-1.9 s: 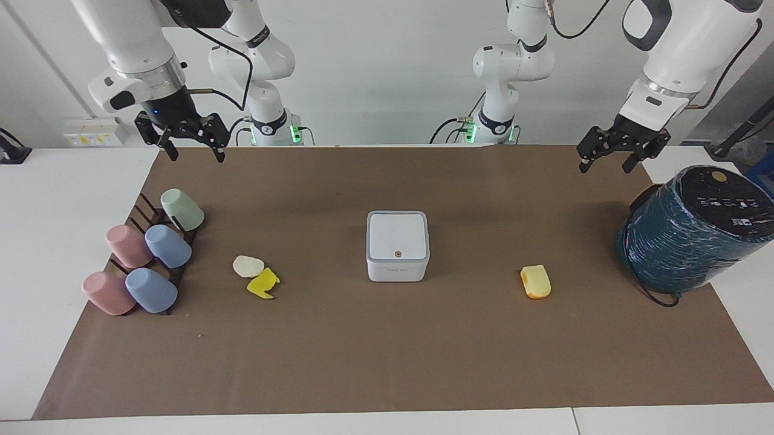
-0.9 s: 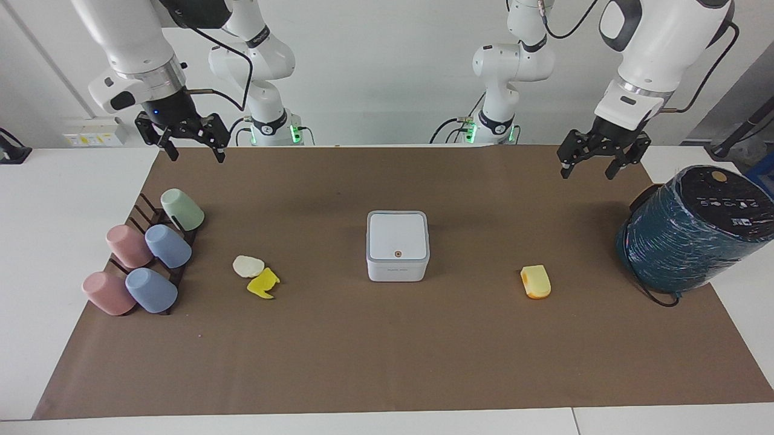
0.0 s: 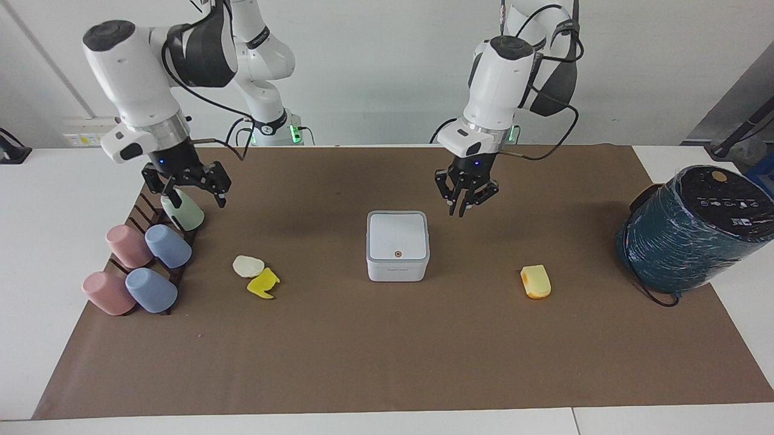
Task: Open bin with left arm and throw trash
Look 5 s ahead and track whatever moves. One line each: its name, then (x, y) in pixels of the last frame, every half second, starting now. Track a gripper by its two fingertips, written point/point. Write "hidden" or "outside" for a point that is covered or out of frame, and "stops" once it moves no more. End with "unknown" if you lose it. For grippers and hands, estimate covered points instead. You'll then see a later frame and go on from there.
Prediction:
off-white scrap: (248, 266) (248, 266) (248, 266) (248, 266) (247, 263) (299, 251) (351, 240) (386, 235) (390, 243) stops
robot's left gripper: (450, 215)/(458, 216) (422, 242)/(423, 242) (398, 251)/(398, 252) (405, 234)/(406, 234) (433, 186)/(433, 186) (461, 196)/(461, 197) (508, 235)/(509, 235) (535, 264)/(555, 263) (519, 289)/(552, 288) (532, 290)/(544, 290) (531, 291)/(535, 291)
robot's right gripper: (181, 206)/(222, 206) (209, 252)/(246, 250) (223, 271)/(258, 265) (240, 272)/(259, 267) (246, 268)/(252, 267) (270, 250)/(275, 250) (362, 242)/(366, 242) (386, 238)/(392, 239) (374, 235)/(400, 238) (347, 241)/(380, 244) (255, 269)/(292, 265)

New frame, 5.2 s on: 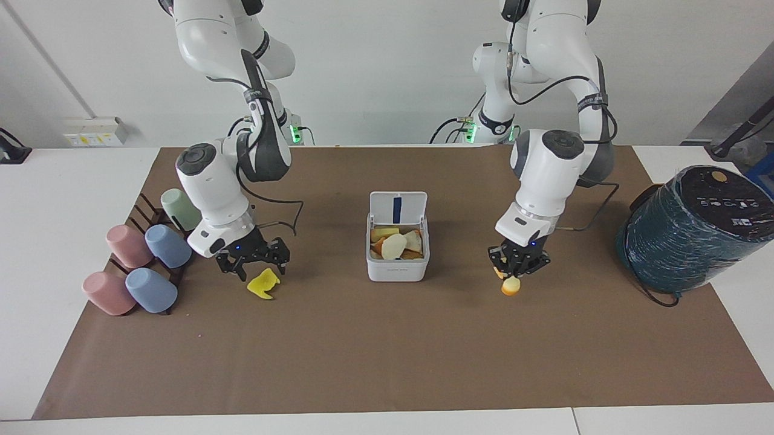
bright yellow scrap: (262, 283) (261, 284) (262, 281) (273, 262) (317, 240) (381, 225) (395, 233) stops
yellow-orange bread-like piece: (508, 280) (427, 255) (392, 241) (381, 243) stops
robot's left gripper: (507, 283)/(511, 283) (426, 257)/(430, 258) (387, 241)/(407, 246) (382, 234)/(417, 242) (416, 230)/(454, 235) (467, 230)/(504, 233) (499, 198)/(538, 199) (545, 196)/(588, 195) (567, 188)/(612, 187) (591, 181)/(635, 181) (595, 172)/(637, 173)
robot's right gripper: (246, 279)/(282, 273) (247, 289)/(277, 283) (260, 288)/(264, 287) (263, 262)/(265, 261) (314, 237)/(315, 237) (379, 223)/(385, 223) (380, 222)/(400, 223) (346, 233)/(382, 234) (241, 222)/(283, 226) (206, 165)/(247, 173) (178, 157)/(219, 162)

